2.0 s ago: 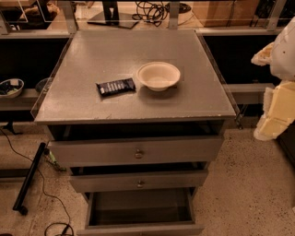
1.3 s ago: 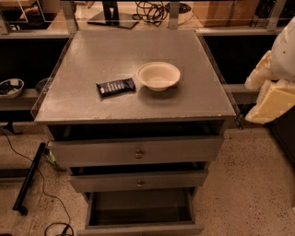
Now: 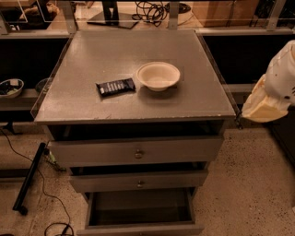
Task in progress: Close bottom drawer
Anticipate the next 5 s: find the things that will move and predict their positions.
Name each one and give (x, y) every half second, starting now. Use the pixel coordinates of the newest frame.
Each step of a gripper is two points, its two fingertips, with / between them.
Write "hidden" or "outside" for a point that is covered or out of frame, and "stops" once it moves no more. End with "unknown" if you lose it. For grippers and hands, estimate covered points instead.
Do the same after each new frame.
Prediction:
robot gripper with yellow fingers: (243, 111)/(243, 116) (230, 129)/(231, 135) (226, 138)/(227, 143) (241, 167)/(241, 172) (252, 187)/(252, 192) (253, 193)/(253, 198) (245, 209)/(246, 212) (232, 229)/(234, 230) (229, 234)/(230, 234) (221, 234)/(223, 234) (213, 234)/(215, 234)

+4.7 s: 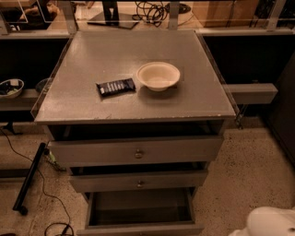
robot gripper with yellow fingers: (218, 234)/(220, 234) (213, 234)/(214, 234) (205, 234)/(206, 234) (196, 234)/(198, 234) (193, 234)/(195, 234) (186, 234)/(188, 234) (182, 234)/(184, 234) (180, 234)/(181, 234) (179, 234)/(181, 234) (177, 234)/(179, 234) (174, 234)/(176, 234)

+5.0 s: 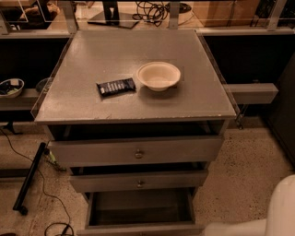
robot gripper with yellow fingers: (174, 234)/(176, 234) (172, 234)/(174, 234) (168, 234)/(170, 234) (168, 234)/(170, 234) (170, 234)/(171, 234) (169, 234)/(170, 234) (167, 234)/(169, 234) (166, 233)/(167, 234) (165, 231)/(165, 234) stops

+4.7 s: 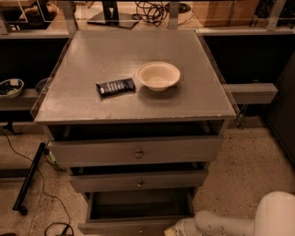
gray wooden drawer: (140, 208) (140, 207) (140, 206) (140, 204) (140, 202) stops
robot gripper with yellow fingers: (164, 230)/(165, 234) (163, 229)/(164, 233) (160, 227)/(161, 231) (156, 225)/(157, 229) (154, 223)/(155, 226) (151, 221)/(152, 224) (155, 226)/(156, 229) (159, 230)/(160, 233) (156, 227)/(157, 230) (153, 224)/(154, 227) (151, 221)/(152, 224)

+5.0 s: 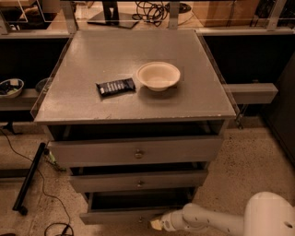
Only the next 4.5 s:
gray wooden drawer: (140, 201) (140, 199) (140, 199) (140, 198) (140, 196) (140, 194) (139, 191) (139, 189) stops
robot gripper with yellow fingers: (151, 221)/(152, 224) (150, 219)/(151, 223) (150, 218)/(150, 221) (149, 217)/(150, 220) (148, 215)/(149, 218) (147, 211)/(148, 215) (145, 207)/(146, 211) (143, 204)/(144, 207) (142, 203)/(143, 206) (149, 214)/(150, 217)

